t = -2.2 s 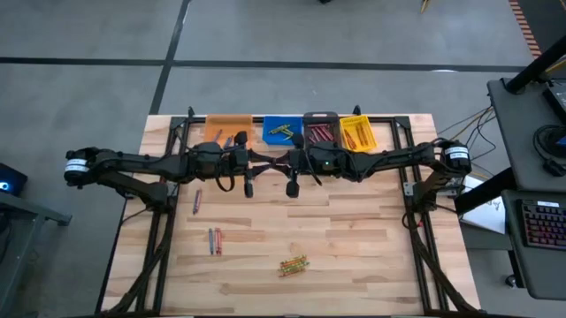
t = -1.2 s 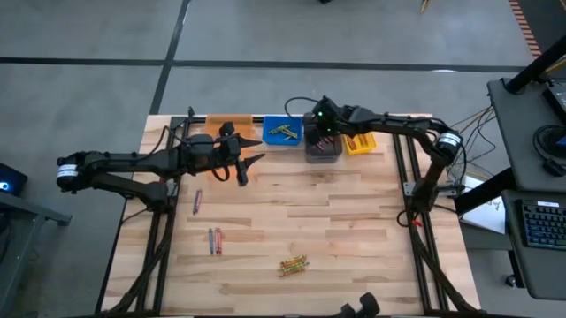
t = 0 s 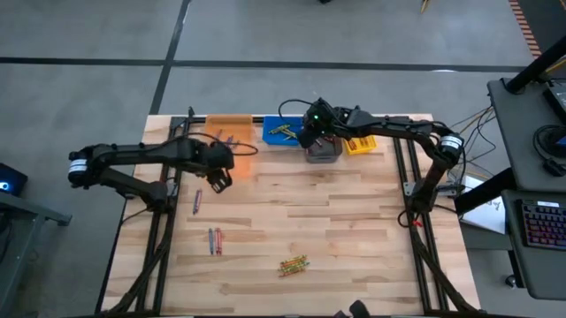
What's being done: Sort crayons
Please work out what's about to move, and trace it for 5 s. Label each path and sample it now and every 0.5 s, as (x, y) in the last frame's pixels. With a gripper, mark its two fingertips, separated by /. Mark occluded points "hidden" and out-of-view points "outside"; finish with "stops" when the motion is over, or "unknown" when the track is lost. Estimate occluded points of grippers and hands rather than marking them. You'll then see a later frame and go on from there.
blue crayon: (195, 203) (195, 203) (195, 203) (194, 203) (185, 203) (179, 204) stops
robot's left gripper: (211, 165)/(217, 172) (199, 194)/(205, 200) (199, 199)/(205, 204) (199, 197)/(206, 202) (205, 200)/(212, 205) (195, 194)/(202, 199) (193, 193)/(200, 198) (187, 189)/(193, 193) (189, 193)/(193, 195) (190, 191)/(195, 194) (186, 191)/(190, 194)

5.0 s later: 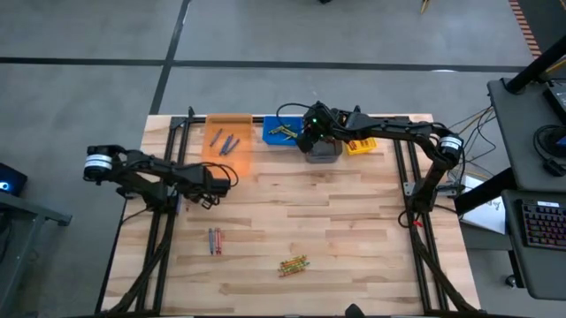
red crayon: (188, 200) (190, 201) (196, 241) (209, 246) hidden hidden hidden (235, 202) (256, 183) (254, 176) (253, 175)
robot's left gripper: (186, 191)/(190, 193) (189, 196)/(191, 197) (200, 202)/(202, 203) (208, 222)/(210, 224) (200, 237)/(208, 241) (205, 239)/(212, 243) (209, 241)/(209, 241) (234, 204)/(234, 204) (258, 177)/(258, 177) (256, 181)/(256, 181) (255, 174)/(255, 174)
robot's right gripper: (305, 132)/(310, 128) (305, 132)/(310, 128) (305, 132)/(310, 128) (305, 134)/(309, 130) (304, 136)/(308, 132) (305, 138)/(309, 134) (304, 140)/(308, 135) (300, 153)/(303, 148) (272, 184)/(272, 178) (261, 185)/(261, 174) (253, 183)/(253, 171)

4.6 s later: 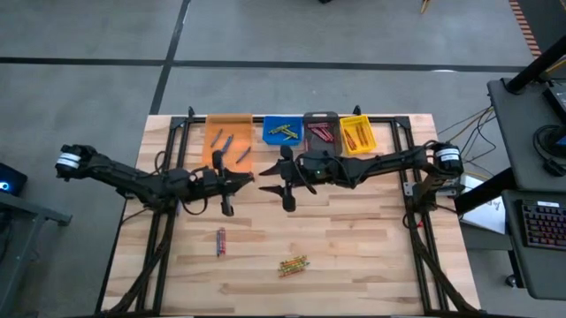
red crayon: (252, 176) (254, 175) (252, 173) (283, 151) (315, 129) hidden (315, 131) hidden hidden hidden hidden
robot's left gripper: (253, 177)/(253, 177) (255, 174)/(255, 174) (254, 172)/(255, 176) (246, 157)/(253, 169) (245, 156)/(252, 169) (243, 154)/(251, 166) (234, 156)/(244, 166) (197, 187)/(207, 196) (183, 199)/(186, 203) stops
robot's right gripper: (260, 186)/(260, 174) (252, 182)/(252, 170) (252, 174)/(252, 173) (275, 143)/(275, 143) (325, 131)/(325, 131) (324, 141)/(325, 138) (318, 136)/(320, 132) (303, 143)/(303, 140) stops

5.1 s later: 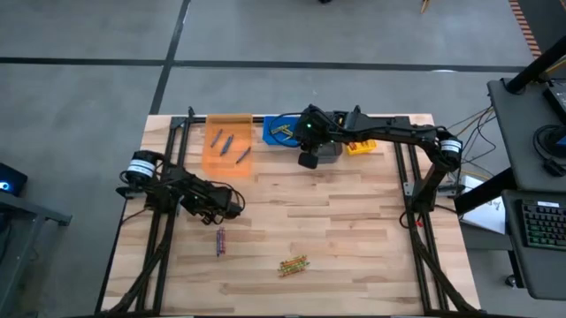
robot's left gripper: (182, 204)/(182, 204) (184, 204)/(184, 204) (196, 191)/(196, 191) (190, 191)/(190, 191) (187, 192)/(187, 192) (184, 200)/(184, 200) (179, 202)/(179, 202) (174, 203)/(174, 203) (185, 204)/(185, 204) stops

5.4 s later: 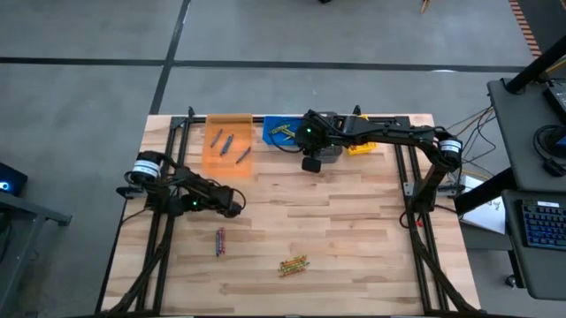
robot's left gripper: (181, 202)/(181, 202) (186, 207)/(186, 207) (198, 202)/(198, 202) (187, 217)/(187, 217) (183, 211)/(183, 211) (179, 202)/(179, 202) (180, 202)/(180, 202) (184, 210)/(184, 210) (187, 216)/(187, 216) (229, 200)/(229, 200) (221, 203)/(221, 203)

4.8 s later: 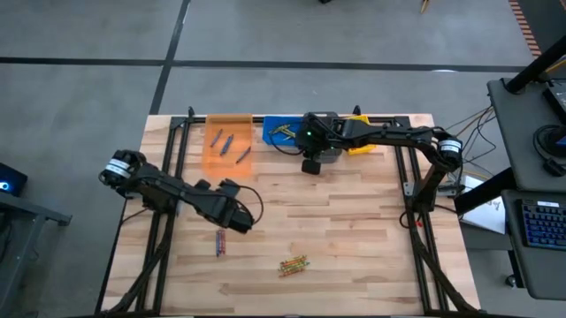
robot's left gripper: (223, 196)/(223, 196) (202, 209)/(202, 209) (183, 205)/(183, 205) (180, 205)/(180, 205) (206, 197)/(206, 197) (198, 199)/(198, 199) (189, 206)/(189, 206) (194, 195)/(194, 195) (175, 213)/(175, 213) (179, 205)/(179, 205) (180, 202)/(180, 202)
robot's right gripper: (301, 151)/(302, 148) (299, 150)/(300, 147) (298, 150)/(299, 146) (298, 149)/(299, 146) (298, 149)/(299, 146) (293, 146)/(294, 142) stops

